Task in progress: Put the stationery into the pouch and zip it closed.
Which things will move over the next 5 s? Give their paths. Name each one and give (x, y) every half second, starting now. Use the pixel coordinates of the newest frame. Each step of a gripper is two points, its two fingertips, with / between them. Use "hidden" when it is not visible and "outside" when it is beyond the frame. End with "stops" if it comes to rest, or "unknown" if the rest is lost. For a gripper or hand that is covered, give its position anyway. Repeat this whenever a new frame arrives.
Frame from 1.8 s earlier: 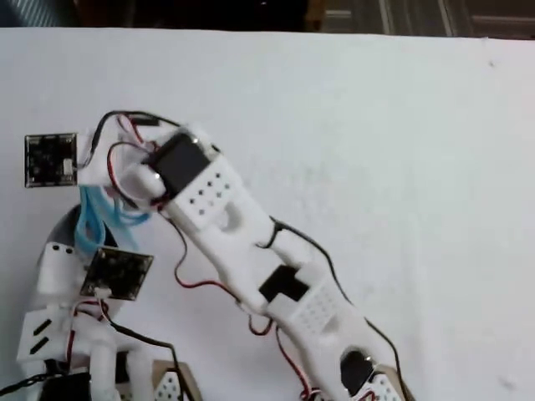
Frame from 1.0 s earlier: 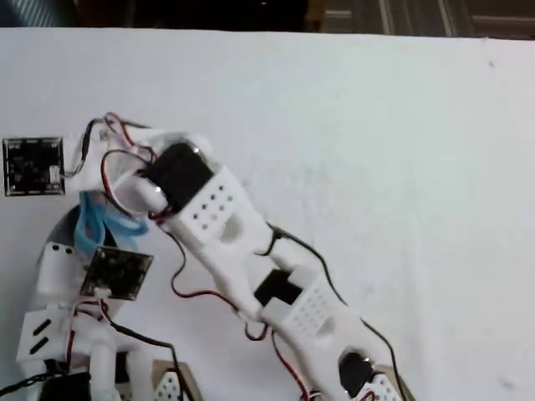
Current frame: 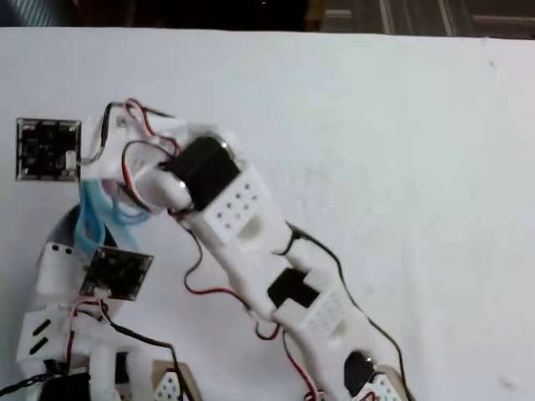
translucent pouch with blue zipper: (104, 206) (103, 205) (100, 203) (106, 200) (113, 191) (121, 181) (121, 177) (117, 177) (118, 178) (136, 176) (154, 171)
left gripper: (84, 204)/(94, 207) (84, 203)/(94, 207) (84, 202)/(94, 205) (86, 201)/(96, 204) (98, 204)/(108, 205) (110, 206)/(119, 207) (111, 207)/(120, 207) (111, 207)/(119, 207) (114, 207)/(123, 207) (125, 212)/(143, 212) (133, 217)/(162, 216)
right gripper: (111, 176)/(117, 160) (105, 180)/(110, 166) (102, 188)/(107, 174) (118, 173)/(125, 160) (142, 162)/(150, 149) (166, 151)/(175, 137) (168, 163)/(192, 147) (111, 191)/(169, 175) (101, 194)/(161, 181) (127, 170)/(176, 157) (154, 144)/(188, 132)

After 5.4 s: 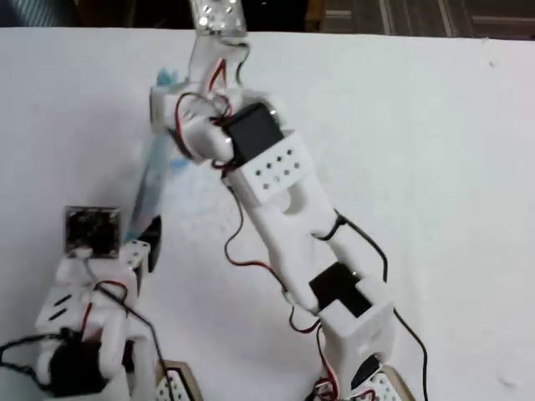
translucent pouch with blue zipper: (153, 159) (170, 150) (206, 156) (230, 166) (229, 171) (225, 172) (226, 178) (232, 180) (240, 175) (245, 169) (222, 166)
left gripper: (122, 217)/(159, 215) (55, 215)/(115, 202) (47, 193)/(99, 183) (96, 161)/(140, 170) (117, 156)/(160, 173) (130, 160)/(174, 180) (144, 155)/(185, 174) (156, 144)/(189, 163) (151, 121)/(174, 132) (146, 113)/(162, 121) (150, 131)/(165, 140)
right gripper: (156, 129)/(174, 125) (154, 110)/(168, 104) (183, 131)/(194, 120) (211, 168)/(220, 154) (222, 181)/(232, 165) (226, 180)/(235, 164) (231, 184)/(241, 169) (241, 188)/(251, 173) (253, 184)/(263, 169) (256, 176)/(266, 161) (237, 176)/(247, 161)

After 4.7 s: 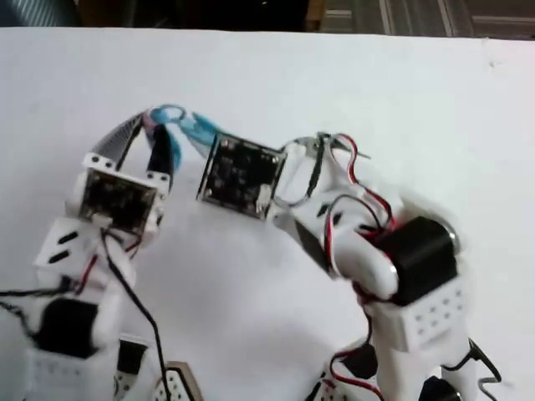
translucent pouch with blue zipper: (247, 167) (205, 165) (174, 167) (187, 188) (200, 209) (207, 218) (203, 222) (194, 225) stops
left gripper: (144, 114)/(159, 124) (154, 143)/(169, 150) (158, 165)/(173, 171) (139, 164)/(153, 168) (120, 163)/(133, 166) (112, 158)/(124, 160) (112, 153)/(124, 154) (112, 153)/(125, 154) (115, 153)/(127, 154) stops
right gripper: (255, 172)/(265, 157) (224, 178)/(234, 163) (199, 185)/(209, 170) (196, 197)/(207, 181) (193, 208)/(204, 193) (207, 216)/(225, 191) (232, 237)/(261, 193) (236, 266)/(266, 209) (211, 271)/(224, 221) (186, 275)/(183, 232) (180, 263)/(173, 222)

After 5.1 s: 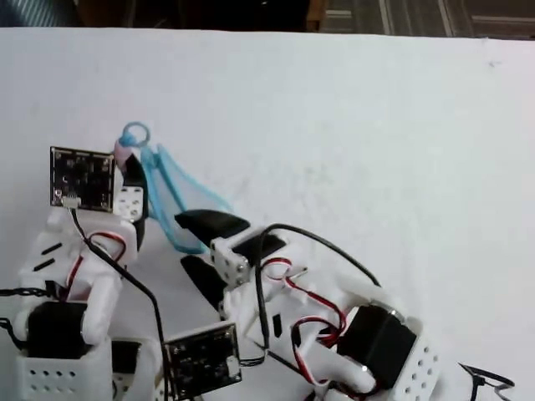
translucent pouch with blue zipper: (196, 223) (199, 225) (189, 221) (172, 205) (167, 189) (171, 181) (190, 185) (209, 190) (213, 193) (213, 196) (207, 201)
left gripper: (118, 153)/(130, 154) (120, 153)/(133, 154) (117, 154)/(130, 155) (100, 160)/(113, 160) (109, 165)/(121, 166) (117, 169)/(128, 170) (122, 168)/(133, 170) (127, 168)/(138, 170) (127, 165)/(138, 167) (126, 162)/(137, 164) (120, 162)/(132, 164)
right gripper: (181, 258)/(175, 217) (201, 274)/(197, 254) (158, 254)/(159, 240) (120, 223)/(132, 211) (131, 192)/(144, 178) (144, 174)/(163, 149) (159, 176)/(193, 125) (174, 178)/(223, 102) (194, 206)/(249, 131) (215, 240)/(273, 174) (196, 225)/(234, 184)

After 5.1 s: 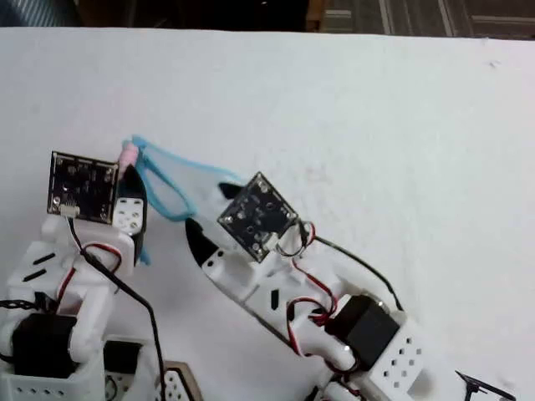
translucent pouch with blue zipper: (205, 202) (203, 200) (201, 198) (201, 193) (201, 189) (198, 184) (204, 166) (196, 149) (204, 146) (227, 149) (255, 161)
left gripper: (119, 163)/(130, 165) (120, 161)/(132, 162) (121, 158)/(133, 159) (122, 151)/(134, 153) (124, 145)/(135, 146) (122, 146)/(134, 148) (142, 148)/(155, 150) (155, 147)/(169, 149) (134, 151)/(162, 154) (99, 144)/(147, 146) (172, 119)/(223, 128)
right gripper: (188, 218)/(219, 185) (174, 214)/(195, 191) (161, 211)/(173, 196) (161, 219)/(190, 187) (160, 228)/(206, 178) (160, 208)/(176, 188) (181, 171)/(196, 160) (169, 135)/(185, 124) (180, 104)/(197, 100) (218, 118)/(237, 115) (240, 139)/(258, 134)

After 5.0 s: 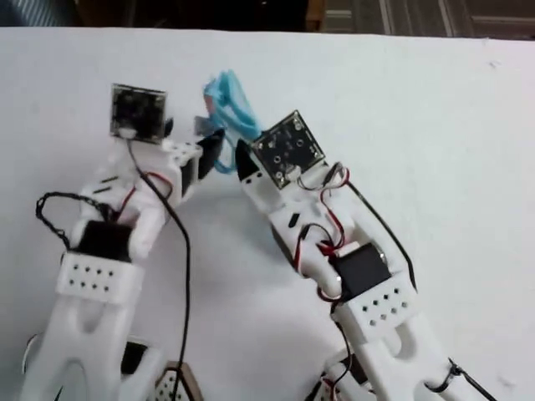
translucent pouch with blue zipper: (255, 160) (258, 163) (261, 165) (260, 170) (258, 171) (246, 164) (228, 152) (208, 141) (183, 138) (157, 134) (174, 152)
left gripper: (171, 119)/(223, 129) (175, 114)/(223, 121) (180, 108)/(222, 112) (190, 96)/(220, 102) (197, 93)/(214, 96) (192, 104)/(204, 105) (179, 122)/(192, 123) (167, 136)/(182, 137) (160, 136)/(176, 137) (153, 135)/(169, 136) (131, 136)/(147, 137)
right gripper: (240, 139)/(258, 134) (242, 140)/(261, 135) (244, 141)/(264, 136) (247, 142)/(269, 138) (248, 143)/(271, 139) (243, 142)/(268, 138) (237, 139)/(264, 135) (227, 135)/(256, 131) (204, 125)/(233, 121) (180, 116)/(209, 111) (178, 174)/(196, 159)

